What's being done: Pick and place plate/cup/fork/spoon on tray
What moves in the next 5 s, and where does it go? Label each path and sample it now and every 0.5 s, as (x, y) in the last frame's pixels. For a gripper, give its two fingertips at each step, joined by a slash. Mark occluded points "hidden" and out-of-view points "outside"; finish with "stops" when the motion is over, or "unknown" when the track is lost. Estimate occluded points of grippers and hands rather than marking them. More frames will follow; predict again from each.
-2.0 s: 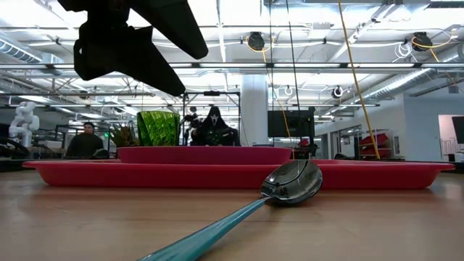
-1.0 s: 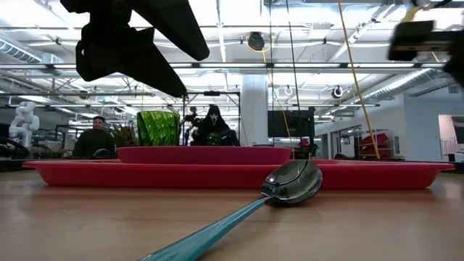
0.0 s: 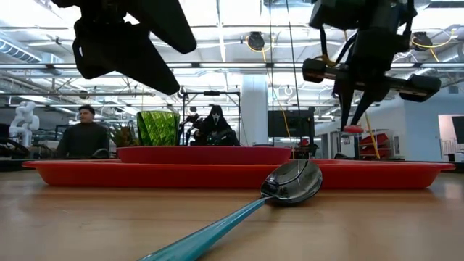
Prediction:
pink-handled fork: (351, 130) (336, 133) (339, 135) (316, 145) (307, 155) hidden hidden hidden hidden hidden (306, 167)
robot's left gripper: (180, 90)/(194, 50) (181, 106)/(192, 77) (198, 113)/(207, 93) (189, 129)/(191, 116) (189, 127)/(191, 116) (187, 126)/(188, 115) (186, 126)/(187, 115) (186, 125)/(186, 114) (185, 126)/(186, 114) (183, 125)/(184, 113) (181, 126)/(182, 114)
robot's right gripper: (348, 130)/(348, 130) (330, 135)/(330, 135) (334, 138)/(333, 137) (314, 151)/(313, 151) (308, 156)/(308, 156) (302, 162)/(301, 162) (301, 164)/(301, 164) (308, 174)/(308, 173) (307, 173)/(306, 173) (314, 174)/(300, 172) (309, 144)/(294, 140)

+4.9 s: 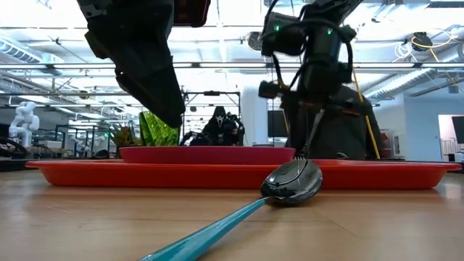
robot's left gripper: (181, 126)/(182, 114) (181, 127)/(183, 114) (159, 125)/(171, 102) (135, 85)/(153, 41) (197, 13)/outside (247, 94)/(266, 72) (209, 129)/(226, 117) (230, 160)/(252, 149) (327, 117)/(356, 95) (243, 161)/(280, 144) (223, 203)/(274, 191)
robot's right gripper: (309, 152)/(294, 148) (331, 111)/(313, 106) (359, 92)/(337, 92) (405, 124)/(389, 126) (461, 165)/(439, 163) (463, 166)/(439, 163) (439, 155)/(419, 151) (407, 94)/(396, 95) (410, 82)/(399, 85) (372, 63)/(366, 65) (367, 55)/(362, 58)

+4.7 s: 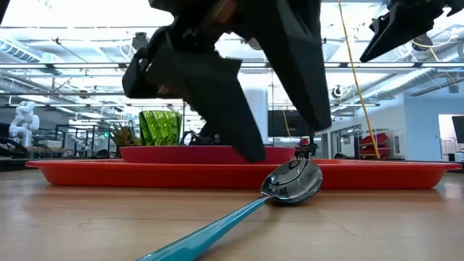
teal-handled spoon: (236, 216) (233, 217) (230, 218) (249, 174) (289, 113) (340, 92) (354, 75) (354, 107) (361, 142) (352, 145) (351, 149)
robot's left gripper: (261, 158)/(317, 128) (228, 218)/(278, 212) (229, 249)/(261, 250) (310, 259)/(314, 258) (344, 109)/(345, 109) (358, 92)/(359, 92) (353, 83)/(353, 82) (349, 104)/(349, 104) (358, 131)/(358, 131) (346, 139)/(347, 139) (348, 144)/(349, 144)
robot's right gripper: (369, 57)/(363, 60) (367, 54)/(361, 57) (363, 53)/(358, 56) (359, 49)/(354, 52) (360, 49)/(355, 52) (363, 8)/(356, 15) outside (385, 11)/(375, 16) (392, 5)/(380, 11) stops

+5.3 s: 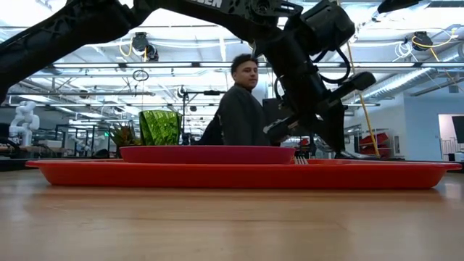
teal-handled spoon: (349, 152) (345, 157) (338, 162) (339, 164) (347, 164) stops
pink plate: (207, 157) (218, 157) (225, 157) (224, 157) stops
robot's left gripper: (344, 147)/(344, 147) (355, 163)/(355, 163) (349, 166)/(350, 166) (350, 168)/(352, 167) (346, 169)/(359, 162) (346, 166)/(359, 157) (340, 167)/(353, 159) (332, 138)/(345, 130) (323, 71)/(336, 64) (286, 20)/(298, 18) (224, 13)/(229, 14)
robot's right gripper: (392, 5)/(380, 10) (392, 5)/(380, 10) (393, 7)/(381, 12) (393, 7)/(381, 12) (394, 9)/(382, 14) (396, 12)/(384, 17) (397, 13)/(385, 18) (397, 14)/(385, 19) (403, 29)/(393, 35) (378, 77)/(371, 78) (340, 103)/(337, 103)

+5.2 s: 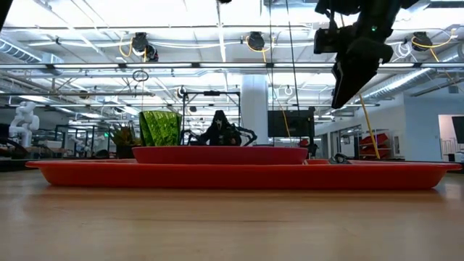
teal-handled spoon: (344, 164) (344, 164) (344, 164) (344, 164) (344, 164) (344, 164) (344, 164) (342, 165) (338, 165) (335, 165) (334, 165)
robot's left gripper: (224, 4)/(227, 5) outside outside outside (188, 1)/outside (186, 0)/outside outside outside (183, 1)/outside outside outside
robot's right gripper: (336, 106)/(334, 107) (332, 105)/(331, 106) (339, 121)/(339, 121) (340, 146)/(342, 145) (337, 153)/(338, 151) (338, 156)/(339, 154) (337, 152)/(339, 151) (335, 161)/(335, 158) (327, 161)/(327, 158) (320, 158)/(321, 156) (317, 151)/(319, 149)

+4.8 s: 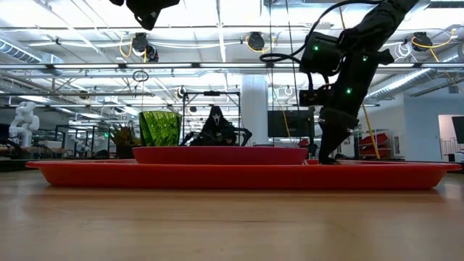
robot's left gripper: outside (181, 12)/(176, 2) (162, 23)/(160, 15) (133, 37)/(129, 28) (126, 65)/(122, 58) (118, 72)/(117, 71) (109, 64)/(109, 64) stops
robot's right gripper: (320, 158)/(321, 156) (318, 127)/(320, 128) (322, 79)/(323, 84) (339, 47)/(335, 56) (353, 60)/(346, 69) (358, 70)/(351, 78) (366, 67)/(366, 67) (366, 63)/(365, 63) stops

